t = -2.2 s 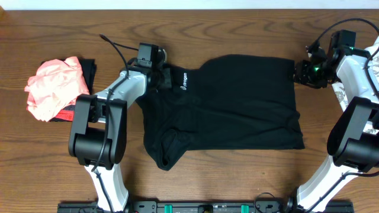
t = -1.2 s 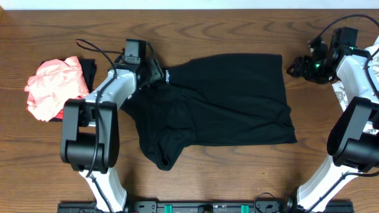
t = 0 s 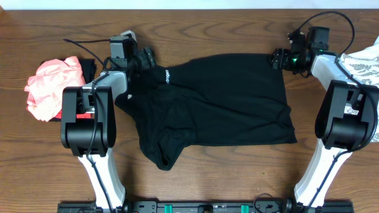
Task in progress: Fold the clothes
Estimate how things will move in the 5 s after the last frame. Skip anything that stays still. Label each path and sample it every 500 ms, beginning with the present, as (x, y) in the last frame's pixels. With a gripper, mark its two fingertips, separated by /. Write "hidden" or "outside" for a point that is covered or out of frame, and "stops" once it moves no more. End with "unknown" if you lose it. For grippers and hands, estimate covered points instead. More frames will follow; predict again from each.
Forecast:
robot's left gripper: (135, 56)/(153, 51) (144, 64)/(160, 60) (155, 67)/(159, 66) (154, 45)/(156, 45) (149, 52)/(151, 51) (147, 65)/(149, 64) (145, 49)/(147, 48) (160, 70)/(163, 69) (158, 85)/(160, 84) (144, 91)/(146, 90) (143, 90)/(146, 90)
robot's right gripper: (269, 59)/(284, 62) (267, 60)/(282, 63) (275, 62)/(276, 62) (276, 63)/(276, 63) (276, 62)/(276, 62) (296, 67)/(296, 67) (303, 50)/(303, 50) (282, 71)/(282, 71) (280, 80)/(280, 80) (286, 80)/(286, 80) (280, 66)/(280, 66)

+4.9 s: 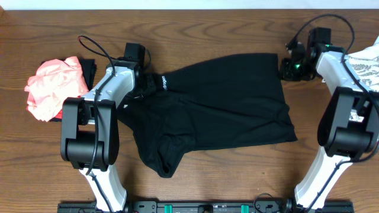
robot's left gripper: (143, 90)/(146, 90) (141, 90)/(147, 88) (139, 90)/(149, 87) (138, 89)/(152, 85) (142, 74)/(156, 70) (139, 71)/(154, 68) (133, 96)/(153, 94) (144, 127)/(164, 129) (147, 138)/(167, 139) (152, 139)/(172, 140) (151, 147)/(170, 148)
robot's right gripper: (279, 74)/(279, 74) (261, 68)/(261, 68) (260, 73)/(260, 73) (277, 73)/(277, 73) (283, 75)/(283, 75) (284, 76)/(284, 76) (294, 89)/(297, 90) (282, 123)/(285, 123) (280, 123)/(285, 124) (276, 132)/(287, 135) (281, 132)/(290, 135)

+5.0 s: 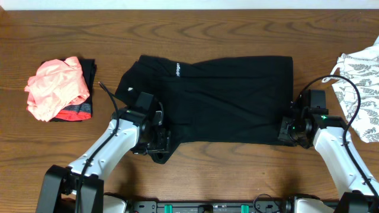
black polo shirt: (208, 101) (208, 102) (208, 102) (208, 102) (208, 102) (208, 104) (207, 106) (207, 106) (207, 106) (207, 106) (210, 109)
robot's left gripper: (151, 147)/(170, 148) (152, 170)/(152, 170) (161, 167)/(161, 167) (159, 120)/(161, 120) (155, 124)/(156, 124) (166, 146)/(166, 146) (172, 170)/(173, 170) (161, 121)/(162, 121) (145, 82)/(145, 82) (144, 109)/(145, 109) (151, 136)/(151, 136)
robot's right gripper: (281, 132)/(290, 135) (281, 132)/(290, 135) (280, 132)/(290, 134) (280, 133)/(290, 135) (280, 133)/(290, 136) (280, 134)/(290, 137) (280, 134)/(291, 137) (276, 121)/(277, 121) (276, 109)/(282, 110) (270, 119)/(277, 120) (268, 126)/(275, 127)

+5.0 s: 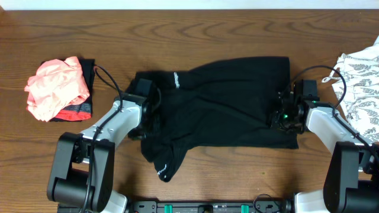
black polo shirt: (210, 109) (212, 119) (210, 120) (208, 120) (208, 120) (208, 120) (208, 120) (208, 118) (207, 113) (205, 110) (205, 110)
robot's left gripper: (151, 136)/(151, 136) (149, 147)/(149, 147) (131, 135)/(131, 134) (118, 97)/(123, 95) (129, 55)/(143, 52) (145, 68)/(156, 65) (154, 86)/(165, 83) (160, 83)/(160, 83) (153, 49)/(153, 49) (149, 65)/(149, 65) (140, 76)/(151, 73)
robot's right gripper: (268, 126)/(275, 127) (268, 135)/(274, 138) (284, 130)/(289, 134) (296, 109)/(305, 115) (289, 68)/(308, 72) (283, 78)/(300, 82) (281, 80)/(298, 84) (282, 82)/(298, 86) (283, 82)/(300, 86) stops

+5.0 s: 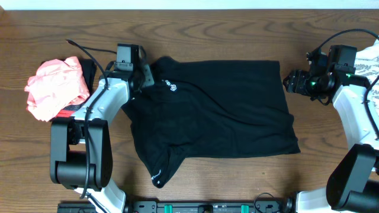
black polo shirt: (205, 110) (205, 110) (205, 110) (205, 110) (204, 109) (203, 107) (202, 105) (203, 106) (203, 106) (207, 102) (208, 101)
robot's left gripper: (140, 76)/(151, 73) (138, 38)/(150, 36) (147, 53)/(158, 50) (154, 62)/(164, 60) (166, 52)/(167, 52) (166, 34)/(167, 34) (158, 37)/(158, 37) (167, 52)/(167, 52) (167, 54)/(167, 54) (168, 44)/(168, 44) (166, 37)/(167, 37)
robot's right gripper: (285, 81)/(302, 85) (285, 82)/(303, 85) (284, 84)/(302, 88) (284, 84)/(302, 88) (284, 85)/(302, 88) (285, 85)/(302, 88) (294, 72)/(298, 73) (272, 64)/(272, 64) (270, 66)/(270, 66) (285, 62)/(285, 62) (292, 62)/(292, 62)

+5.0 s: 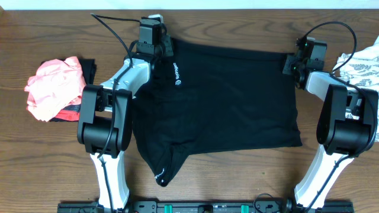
robot's left gripper: (166, 37)/(167, 37) (162, 26)/(163, 26) (154, 14)/(164, 15) (155, 48)/(156, 48) (155, 58)/(155, 58) (148, 40)/(148, 40) (139, 41)/(139, 41) (115, 47)/(136, 47) (114, 105)/(144, 100) (125, 138)/(152, 131) (137, 149)/(158, 142)
robot's right gripper: (292, 62)/(292, 62) (298, 61)/(298, 61) (298, 62)/(298, 62) (297, 66)/(297, 66) (296, 69)/(296, 69) (296, 69)/(296, 69) (296, 70)/(296, 70) (285, 78)/(305, 80) (295, 104)/(321, 116) (281, 126)/(305, 139) (283, 133)/(299, 142)

